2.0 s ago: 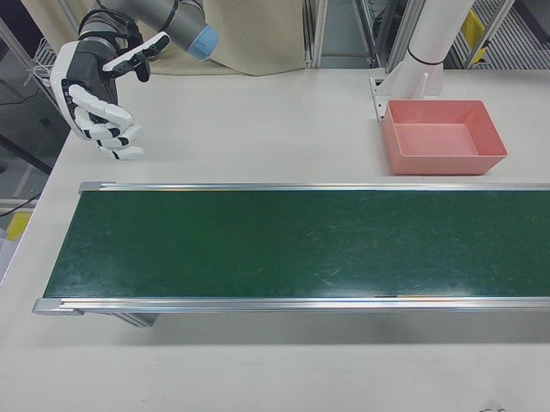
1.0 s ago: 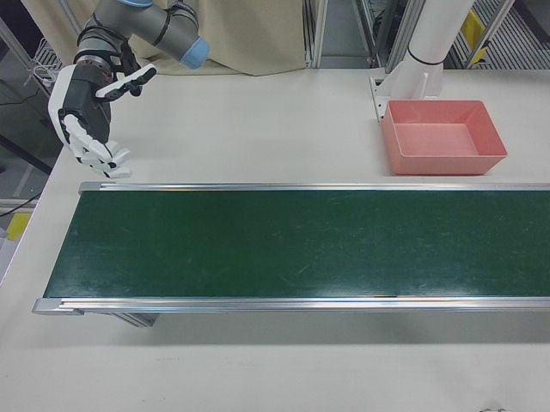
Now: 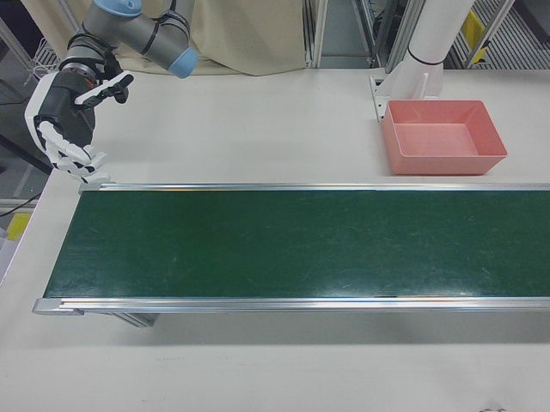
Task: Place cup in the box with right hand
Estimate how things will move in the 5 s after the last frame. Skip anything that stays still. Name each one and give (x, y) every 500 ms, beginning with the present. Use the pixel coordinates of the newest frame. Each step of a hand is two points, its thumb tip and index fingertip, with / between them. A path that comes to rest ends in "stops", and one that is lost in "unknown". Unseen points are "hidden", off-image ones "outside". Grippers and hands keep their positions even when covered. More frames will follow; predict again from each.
white five-fingered robot hand: (131, 76)/(88, 161) (157, 107)/(118, 187) (184, 139)/(147, 214) (277, 160)/(257, 220) (382, 179)/(380, 223) (401, 181)/(401, 232) (416, 181)/(416, 242) (430, 181)/(430, 252) (426, 177)/(424, 248) (422, 178)/(419, 246) (420, 184)/(415, 246)

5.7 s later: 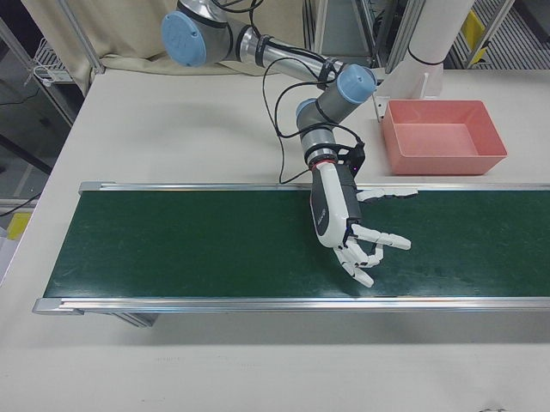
blue plastic cup: hidden hidden hidden hidden (548, 239) (547, 235) (543, 231) (530, 229) (514, 229) (498, 229) (482, 229)
white five-fingered robot hand: (417, 191)/(409, 245) (419, 191)/(411, 251) (420, 193)/(412, 254) (420, 196)/(413, 255) (421, 198)/(414, 256) (421, 195)/(416, 255) (421, 189)/(418, 255) (421, 189)/(416, 257) (420, 191)/(414, 257) stops

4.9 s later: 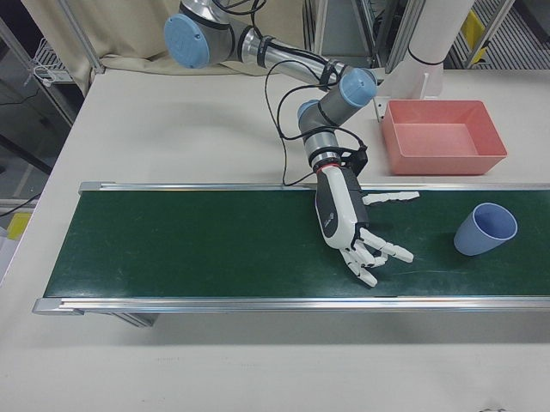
blue plastic cup: (486, 229) (467, 229) (449, 229) (434, 228) (420, 226) (407, 225) (404, 218) (423, 194) (465, 148) (509, 99) (497, 93)
white five-fingered robot hand: (418, 195)/(412, 258) (419, 196)/(412, 261) (420, 198)/(412, 263) (421, 199)/(413, 263) (422, 199)/(415, 262) (424, 200)/(417, 262) (408, 197)/(414, 252) (416, 172)/(437, 224) (452, 127)/(486, 176) (494, 82)/(534, 124) (486, 78)/(519, 112)

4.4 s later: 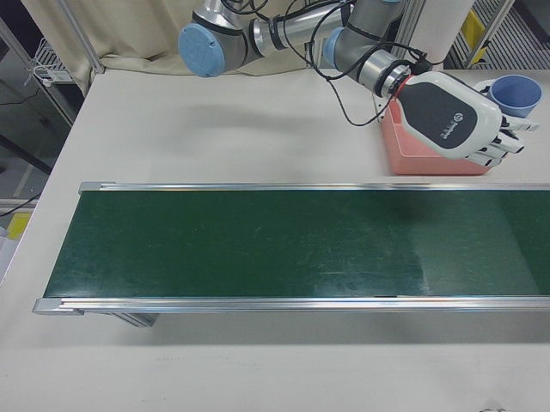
blue plastic cup: (511, 100) (499, 94) (487, 90) (479, 97) (474, 100) hidden hidden hidden hidden (412, 138) (412, 138)
white five-fingered robot hand: (496, 82)/(537, 126) (487, 78)/(521, 115) (479, 75)/(506, 104) (470, 77)/(496, 111) (461, 79)/(487, 120) (450, 80)/(481, 134) (440, 81)/(475, 148) (382, 102)/(403, 181) (284, 138)/(280, 231) (193, 167)/(166, 266) (132, 165)/(93, 231)

